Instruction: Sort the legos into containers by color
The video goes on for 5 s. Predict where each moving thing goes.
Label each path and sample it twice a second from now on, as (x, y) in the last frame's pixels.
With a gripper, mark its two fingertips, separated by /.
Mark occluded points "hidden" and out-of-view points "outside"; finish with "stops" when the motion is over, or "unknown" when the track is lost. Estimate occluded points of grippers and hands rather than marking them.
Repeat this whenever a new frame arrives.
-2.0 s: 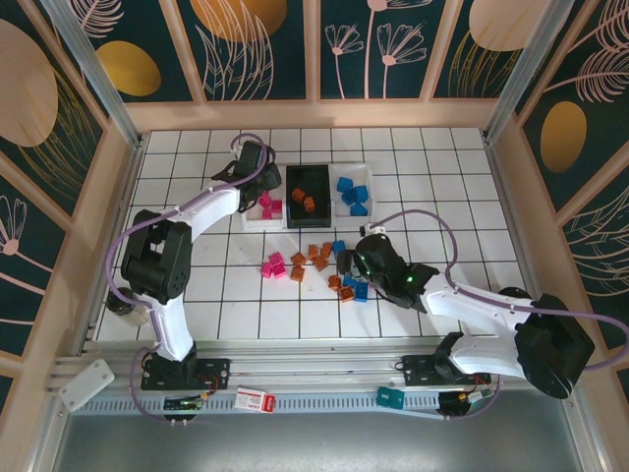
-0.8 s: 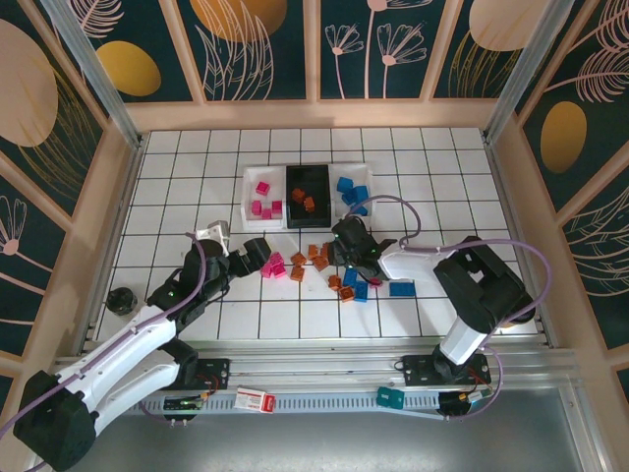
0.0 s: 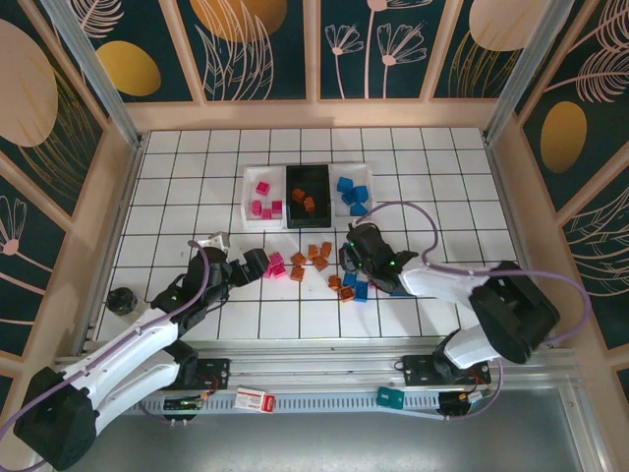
blue lego brick: hidden (344, 220) (343, 191) (342, 207) stops
long blue lego brick: (402, 289) (402, 289) (402, 289) (402, 289) (402, 289) (402, 289) (401, 289) (398, 285) (395, 276) (393, 271) (371, 227)
robot's left gripper: (236, 265)/(263, 255) (236, 271)/(263, 260) (236, 270)/(263, 259) (237, 274)/(264, 263) (239, 276)/(265, 265) (239, 278)/(266, 267) (239, 279)/(265, 268) (239, 278)/(264, 268) (239, 279)/(265, 268) (239, 277)/(265, 266) (242, 275)/(267, 264)
robot's right gripper: (345, 253)/(354, 252) (342, 226)/(352, 225) (339, 192)/(352, 193) (350, 204)/(370, 206) (382, 263)/(401, 268) (388, 280)/(408, 291) (393, 282)/(411, 298) (392, 278)/(406, 288) (392, 272)/(400, 276) (389, 272)/(401, 275) (366, 218)/(375, 220)

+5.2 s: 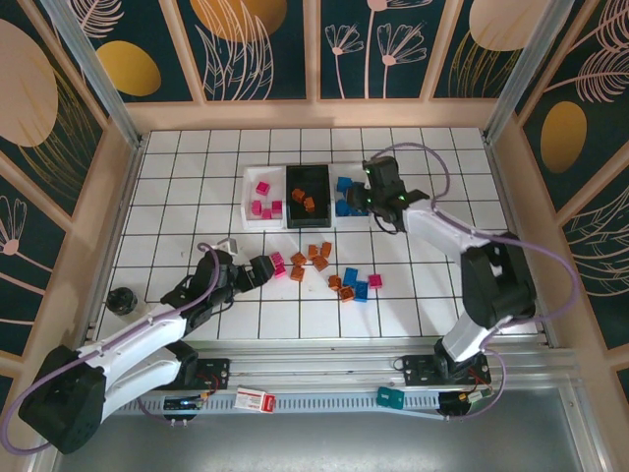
long blue lego brick: (358, 199) hidden (344, 188) stops
robot's left gripper: (243, 274)/(269, 263) (249, 266)/(273, 258) (252, 268)/(271, 265) (261, 265)/(272, 263) (256, 256)/(265, 254) (250, 264)/(270, 261) (235, 260)/(258, 254) (237, 259)/(246, 257) (249, 204)/(258, 201) (251, 189)/(271, 183) (261, 228)/(285, 224)
robot's right gripper: (353, 196)/(362, 196) (339, 180)/(359, 180) (350, 194)/(370, 196) (353, 205)/(373, 207) (354, 216)/(373, 219) (327, 242)/(346, 240) (322, 245)/(342, 243) (323, 243)/(342, 241) (327, 242)/(346, 241) (334, 244)/(354, 242) (335, 246)/(355, 245)

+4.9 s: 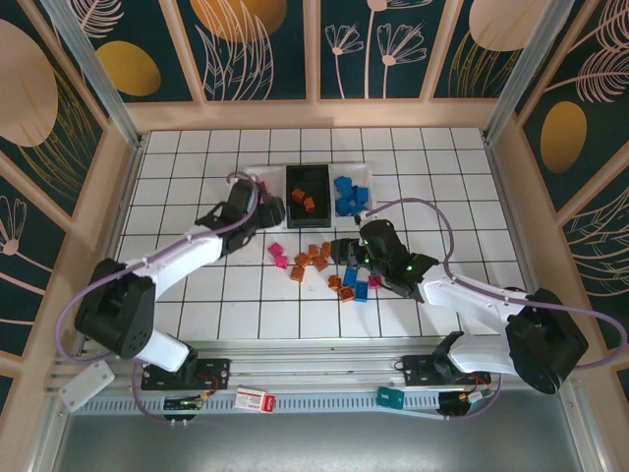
pink lego brick: (281, 262) hidden hidden hidden hidden hidden (257, 196) stops
orange lego brick: (326, 250) (326, 250) (326, 250) (326, 250) (326, 250) (326, 250) hidden hidden (321, 215) (312, 195) (307, 183)
robot's left gripper: (252, 212)/(276, 207) (266, 253)/(289, 250) (273, 261)/(285, 259) (269, 245)/(278, 244) (259, 192)/(269, 189) (249, 185)/(279, 176) (245, 240)/(274, 233) (238, 253)/(266, 245) (238, 256)/(266, 248) (240, 262)/(269, 254) (250, 256)/(278, 250)
robot's right gripper: (335, 245)/(355, 243) (335, 247)/(355, 246) (336, 248)/(356, 247) (336, 249)/(356, 247) (336, 250)/(356, 249) (334, 254)/(354, 254) (325, 247)/(343, 252) (323, 241)/(334, 246) (333, 240)/(338, 241) (305, 184)/(310, 184) (302, 180)/(320, 182)

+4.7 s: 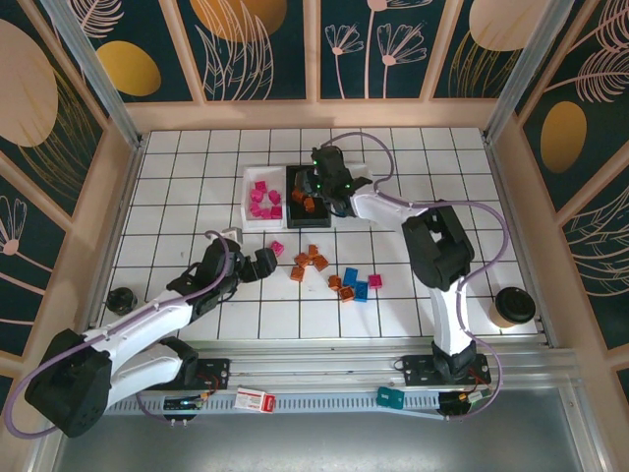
orange lego brick: (306, 182) (307, 185) (309, 187) (311, 190) hidden (311, 190) (309, 193) (309, 196) (309, 197) (309, 197) hidden
orange lego brick: (297, 273) hidden hidden hidden hidden hidden hidden (308, 187) (308, 187) (308, 187) hidden
orange lego brick: (334, 282) (334, 282) (334, 282) (334, 282) (334, 282) (334, 282) hidden hidden hidden (323, 224) (309, 201)
robot's left gripper: (241, 262)/(270, 255) (271, 254)/(299, 254) (279, 270)/(301, 274) (286, 270)/(296, 272) (290, 208)/(299, 208) (300, 177)/(308, 176) (297, 171)/(323, 169) (273, 208)/(305, 206) (249, 230)/(281, 225) (244, 242)/(276, 236) (245, 255)/(276, 249)
robot's right gripper: (301, 180)/(312, 181) (314, 190)/(332, 192) (336, 216)/(354, 218) (341, 218)/(359, 220) (349, 234)/(367, 237) (351, 247)/(369, 248) (338, 269)/(355, 267) (323, 279)/(342, 273) (333, 282)/(339, 278) (320, 256)/(326, 254) (304, 192)/(309, 192)

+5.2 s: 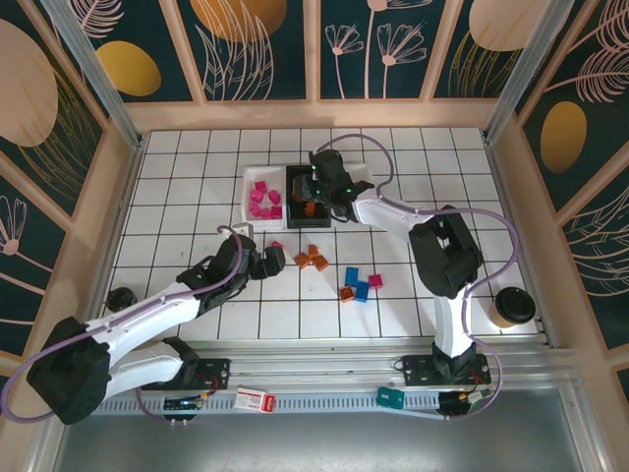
pink lego brick: (276, 249) hidden hidden hidden hidden (264, 201) stops
orange lego brick: (300, 186) (317, 209) (317, 209) (317, 209) (317, 209) (317, 209) (317, 209) (317, 209) hidden (319, 211) (320, 211)
orange lego brick: (320, 263) (320, 263) (320, 263) (320, 263) (320, 263) (320, 263) hidden hidden (301, 197) (307, 206) (310, 211)
robot's left gripper: (247, 258)/(278, 253) (263, 251)/(288, 250) (266, 243)/(281, 242) (262, 217)/(273, 215) (253, 179)/(265, 176) (249, 181)/(278, 173) (238, 237)/(268, 229) (234, 248)/(263, 239) (240, 251)/(269, 243) (252, 254)/(280, 249) (296, 247)/(320, 250)
robot's right gripper: (299, 185)/(312, 185) (309, 199)/(327, 199) (319, 216)/(337, 215) (332, 226)/(350, 227) (334, 249)/(352, 248) (323, 270)/(342, 264) (314, 268)/(331, 260) (323, 274)/(330, 270) (304, 204)/(311, 203) (296, 183)/(314, 183) (331, 209)/(350, 210)

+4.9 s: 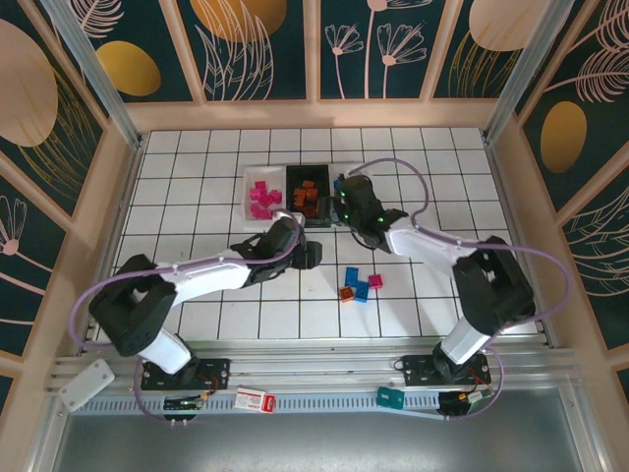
orange lego brick: hidden hidden (302, 261) (302, 261) (302, 261) hidden (305, 216) (303, 205) (300, 192) stops
robot's left gripper: (291, 247)/(315, 249) (306, 246)/(317, 248) (308, 241)/(312, 241) (299, 186)/(310, 185) (267, 202)/(301, 199) (239, 211)/(274, 205) (231, 217)/(267, 210) (227, 222)/(262, 215) (219, 194)/(257, 186) (222, 198)/(260, 190) (194, 212)/(231, 202)
robot's right gripper: (324, 205)/(342, 206) (352, 214)/(371, 217) (359, 227)/(378, 230) (357, 245)/(376, 247) (309, 267)/(331, 261) (299, 260)/(312, 255) (300, 227)/(308, 224) (289, 182)/(308, 179) (255, 239)/(271, 230) (207, 246)/(219, 236) (185, 254)/(196, 244)

